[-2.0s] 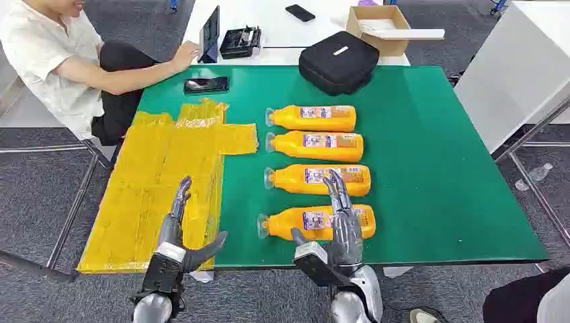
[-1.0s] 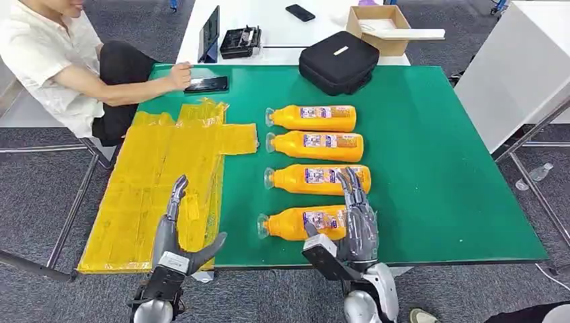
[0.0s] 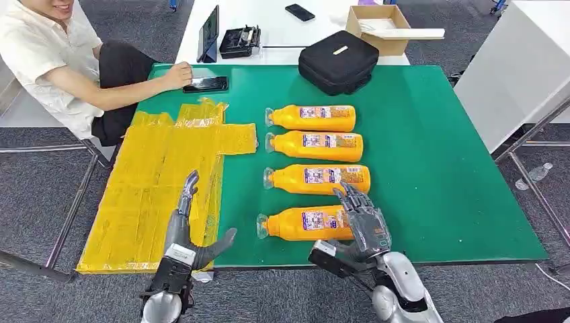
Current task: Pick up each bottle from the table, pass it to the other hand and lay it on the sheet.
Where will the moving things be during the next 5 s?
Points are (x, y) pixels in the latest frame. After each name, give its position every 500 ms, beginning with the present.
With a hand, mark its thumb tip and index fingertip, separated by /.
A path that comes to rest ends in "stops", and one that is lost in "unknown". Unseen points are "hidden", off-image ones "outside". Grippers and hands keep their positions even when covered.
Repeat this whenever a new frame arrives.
orange bottle with clear cap: (319, 223) (319, 223) (319, 221) (320, 217) (321, 214) (320, 209) (320, 204) (320, 207) (323, 212) (328, 214) (334, 210)
left robot hand: (234, 229)/(196, 171) (242, 231)/(206, 171) (247, 232)/(212, 170) (250, 233)/(216, 170) (253, 234)/(220, 170) (256, 234)/(224, 170) (259, 234)/(227, 170) stops
right robot hand: (324, 243)/(335, 189) (333, 261)/(333, 207) (334, 255)/(333, 202) (332, 243)/(333, 191) (330, 233)/(333, 182) (328, 228)/(332, 178) (326, 222)/(331, 174) (327, 236)/(331, 186) (333, 236)/(336, 197) (341, 232)/(343, 201) (353, 233)/(361, 196)

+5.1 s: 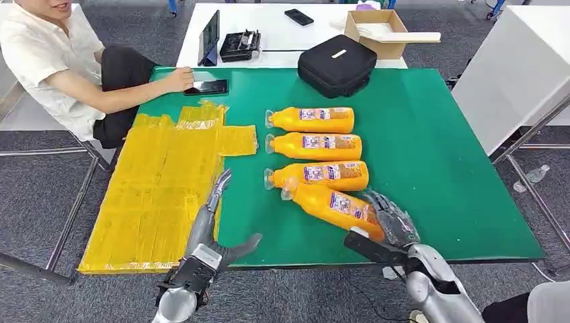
orange bottle with clear cap: (336, 209) (330, 219) (330, 219) (330, 217) (328, 218) (319, 224) (309, 213) (297, 196) (279, 194) (256, 201) (233, 208)
left robot hand: (260, 235)/(230, 170) (261, 236)/(232, 170) (262, 236)/(232, 170) (264, 236)/(234, 171) (262, 235)/(234, 170) (252, 228)/(226, 171) (246, 228)/(233, 179) (236, 228)/(233, 188) (234, 229)/(235, 190) (235, 230)/(237, 189) (237, 231)/(240, 188)
right robot hand: (355, 234)/(365, 195) (354, 236)/(367, 197) (354, 236)/(367, 197) (357, 237)/(366, 205) (356, 242)/(366, 208) (348, 255)/(356, 218) (336, 252)/(346, 210) (322, 239)/(336, 196) (305, 237)/(319, 193) (286, 243)/(297, 197) (268, 249)/(275, 202)

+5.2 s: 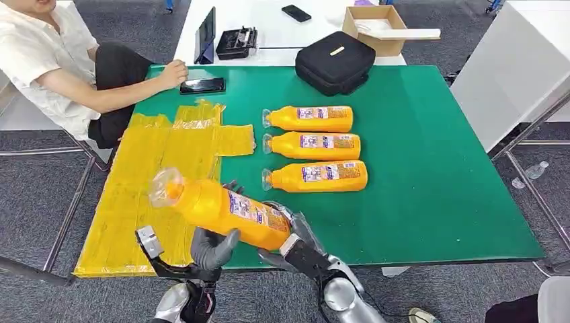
orange bottle with clear cap: (224, 211) (227, 210) (222, 195) (209, 186) (191, 192) (187, 200) (188, 198) (189, 195) (189, 195) (193, 205) (192, 203)
left robot hand: (238, 231)/(240, 187) (242, 227)/(244, 190) (234, 215)/(229, 172) (221, 207)/(214, 163) (207, 210)/(203, 171) (209, 217)/(202, 179) (214, 210)/(206, 175) (219, 203)/(209, 171) (219, 203)/(209, 171) (225, 225)/(219, 176) (233, 219)/(219, 167)
right robot hand: (260, 252)/(266, 203) (259, 269)/(281, 214) (274, 259)/(293, 204) (284, 246)/(302, 192) (287, 235)/(308, 183) (286, 233)/(308, 181) (284, 231)/(305, 179) (281, 228)/(302, 178) (281, 230)/(301, 180) (285, 240)/(306, 189) (291, 234)/(311, 183)
human hand on the left: (182, 62)/(188, 69) (183, 63)/(189, 70) (183, 63)/(189, 70) (183, 64)/(189, 70) (184, 65)/(190, 71) (185, 66)/(192, 72) (187, 69)/(194, 75) (190, 72)/(196, 78) (187, 70)/(193, 76) (186, 68)/(192, 73) (206, 95)/(214, 102)
human hand on the right: outside outside outside (558, 139)/(546, 157) (542, 138)/(528, 154) (543, 143)/(530, 159) (552, 148)/(538, 162) (561, 152)/(547, 165) outside outside outside

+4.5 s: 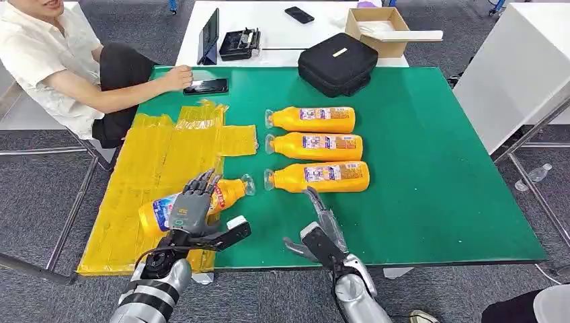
orange bottle with clear cap: (193, 205) (192, 203) (191, 201) (191, 199) (191, 199) (189, 197) (183, 167) (180, 137) (182, 112) stops
orange bottle with clear cap: (319, 177) (319, 177) (319, 177) (319, 177) (319, 181) (322, 207) stops
left robot hand: (225, 225)/(219, 176) (233, 219)/(219, 167) (240, 213)/(218, 159) (246, 209)/(217, 151) (244, 211)/(210, 153) (245, 209)/(209, 151) (251, 211)/(217, 155) (258, 214)/(226, 159) (265, 220)/(236, 163) (269, 223)/(241, 164) (272, 225)/(244, 165)
right robot hand: (285, 240)/(306, 189) (291, 234)/(311, 183) (298, 228)/(316, 176) (305, 221)/(323, 170) (318, 220)/(335, 168) (322, 225)/(340, 173) (325, 235)/(343, 185) (327, 241)/(345, 192) (328, 238)/(346, 190) (326, 232)/(344, 186) (327, 227)/(345, 183)
human hand on the left: (186, 68)/(192, 73) (206, 95)/(214, 102) (226, 123)/(236, 130) (249, 151)/(261, 161) (266, 175)/(279, 186) (266, 189)/(281, 201) (221, 159)/(233, 170) (188, 118)/(197, 126) (180, 67)/(189, 70) (179, 64)/(185, 69) (176, 59)/(181, 64)

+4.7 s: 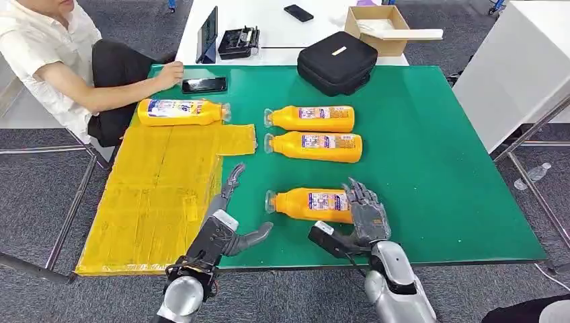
orange bottle with clear cap: (324, 204) (324, 204) (324, 204) (326, 193) (327, 188) (330, 190) (322, 185) (311, 180) (298, 178) (276, 190) (268, 196)
left robot hand: (271, 224)/(243, 164) (273, 225)/(245, 165) (274, 227)/(248, 166) (277, 228)/(250, 166) (278, 228)/(252, 167) (276, 226)/(250, 165) (268, 225)/(247, 178) (260, 224)/(244, 194) (255, 222)/(244, 204) (263, 215)/(249, 187) (265, 208)/(242, 169)
right robot hand: (326, 229)/(344, 185) (328, 225)/(346, 182) (330, 221)/(348, 179) (338, 214)/(350, 180) (347, 212)/(354, 182) (352, 214)/(357, 183) (342, 212)/(349, 179) (329, 209)/(337, 174) (315, 210)/(323, 172) (299, 223)/(304, 181) (287, 227)/(291, 186)
human hand on the left: (178, 63)/(183, 69) (174, 56)/(180, 61) (171, 48)/(177, 54) stops

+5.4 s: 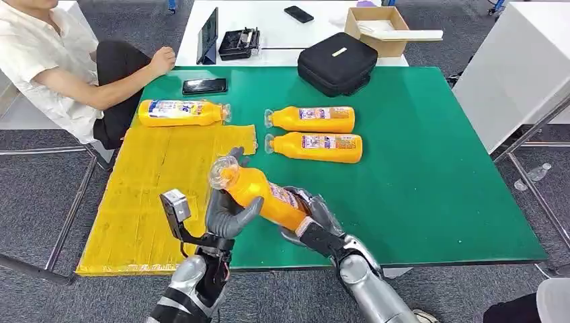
orange bottle with clear cap: (263, 197) (262, 198) (262, 199) (261, 200) (258, 198) (233, 182) (202, 179) (192, 186) stops
left robot hand: (261, 199)/(241, 148) (266, 200)/(244, 148) (267, 196)/(249, 153) (265, 195)/(261, 170) (265, 193)/(260, 169) (256, 187)/(240, 154) (237, 187)/(226, 153) (230, 198)/(227, 164) (231, 206)/(232, 173) (232, 208)/(233, 175) (233, 209)/(235, 178)
right robot hand: (281, 229)/(284, 187) (280, 231)/(284, 190) (279, 232)/(284, 191) (278, 234)/(285, 191) (280, 238)/(290, 182) (299, 223)/(318, 171) (309, 210)/(335, 159) (310, 203)/(337, 152) (307, 203)/(333, 152) (304, 204)/(330, 153) (302, 204)/(327, 154)
human hand on the right: outside outside outside outside outside outside outside (561, 149)/(546, 158) (555, 151)/(540, 161) (545, 156)/(530, 166) (535, 160)/(520, 171)

